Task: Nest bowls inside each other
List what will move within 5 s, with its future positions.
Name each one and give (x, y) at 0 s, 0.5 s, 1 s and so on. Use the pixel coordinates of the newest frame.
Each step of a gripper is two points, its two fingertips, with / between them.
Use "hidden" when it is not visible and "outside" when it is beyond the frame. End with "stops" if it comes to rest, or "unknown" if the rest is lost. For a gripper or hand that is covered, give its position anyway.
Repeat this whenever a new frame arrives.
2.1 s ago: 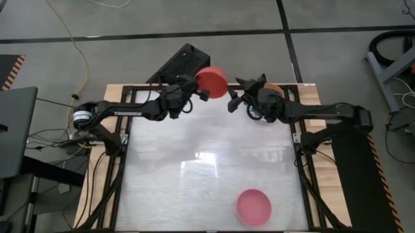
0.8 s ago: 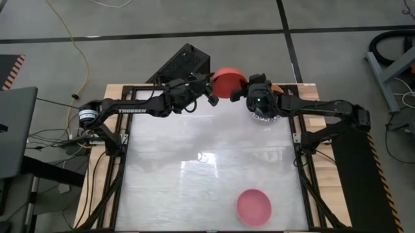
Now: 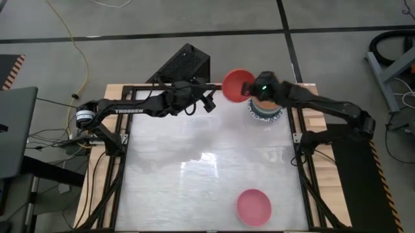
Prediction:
red bowl: (239, 86) (275, 83) (270, 89) (267, 94) (265, 97) stops
pink bowl: (254, 207) (254, 207) (254, 207) (254, 207) (254, 207) (254, 207) (254, 207) (254, 207) (254, 207) (254, 207) (244, 203)
robot's left gripper: (209, 77)/(216, 86) (207, 79)/(215, 87) (209, 83)/(216, 92) (206, 83)/(213, 92) (207, 84)/(214, 93) (219, 107)/(220, 119) (234, 137)/(234, 148) (246, 162)/(247, 173) (245, 176)/(248, 188) (245, 178)/(248, 190) (242, 186)/(245, 196)
robot's right gripper: (249, 85)/(249, 85) (285, 90)/(285, 90) (283, 96)/(283, 96) (280, 105)/(280, 105) (273, 101)/(279, 104) (274, 95)/(283, 99) (276, 100)/(283, 102) (273, 103)/(281, 102) (272, 105)/(280, 104) (271, 108)/(279, 107) (272, 109)/(279, 108)

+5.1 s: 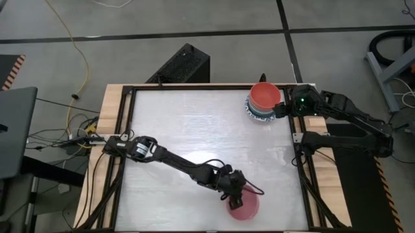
pink bowl: (242, 202) (245, 166) (245, 128) (238, 84) (238, 69) (239, 67) (242, 71) (269, 61) (268, 75) (267, 89) (267, 93)
robot's left gripper: (241, 186)/(244, 195) (242, 178)/(242, 178) (230, 104)/(230, 104) (225, 67)/(225, 67) (227, 52)/(227, 52) (228, 52)/(229, 53) (224, 60)/(230, 70) (211, 50)/(220, 61) (212, 58)/(220, 70) (212, 62)/(219, 74) (213, 64)/(220, 76)
robot's right gripper: (272, 109)/(279, 108) (271, 108)/(279, 107) (273, 93)/(279, 91) (257, 80)/(265, 73) (247, 68)/(256, 64) (250, 63)/(251, 63) (254, 67)/(254, 67) (277, 66)/(277, 66) (276, 88)/(276, 88) (276, 98)/(277, 98) (275, 97)/(279, 99)

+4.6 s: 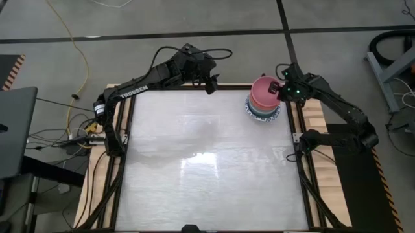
robot's right gripper: (277, 98)/(277, 98) (275, 97)/(280, 100) (275, 96)/(282, 100) (280, 95)/(287, 99) (283, 89)/(290, 93) (280, 93)/(286, 95) (279, 91)/(286, 93) (284, 84)/(289, 86) (283, 88)/(284, 88) (280, 92)/(281, 92) (274, 88)/(274, 88)

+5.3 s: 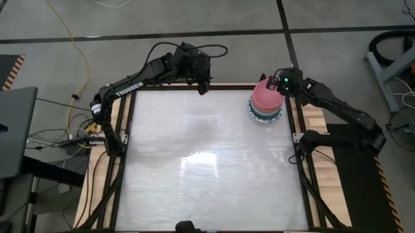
robot's left gripper: (207, 65)/(212, 77) (206, 67)/(212, 78) (207, 67)/(212, 79) (207, 67)/(212, 79) (207, 69)/(212, 81) (207, 68)/(212, 81) (209, 65)/(212, 78) (197, 60)/(198, 73) (177, 56)/(179, 70) (173, 64)/(175, 78) (165, 88)/(166, 97)
robot's right gripper: (278, 84)/(278, 84) (272, 87)/(272, 87) (282, 82)/(282, 82) (276, 88)/(276, 88) (284, 83)/(284, 83) (282, 89)/(282, 89) (279, 75)/(279, 75) (270, 77)/(271, 76) (290, 70)/(290, 69) (311, 85)/(311, 84) (309, 99)/(309, 99)

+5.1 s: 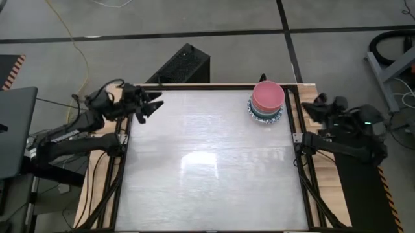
robot's left gripper: (162, 92)/(163, 100) (153, 107)/(152, 115) (157, 117)/(156, 125) (157, 113)/(156, 121) (160, 119)/(162, 126) (160, 119)/(162, 127) (161, 122)/(163, 130) (163, 128)/(164, 139) (163, 128)/(164, 138) stops
robot's right gripper: (302, 103)/(302, 103) (273, 117)/(273, 117) (263, 126)/(263, 125) (263, 125)/(263, 124) (261, 126)/(261, 125) stops

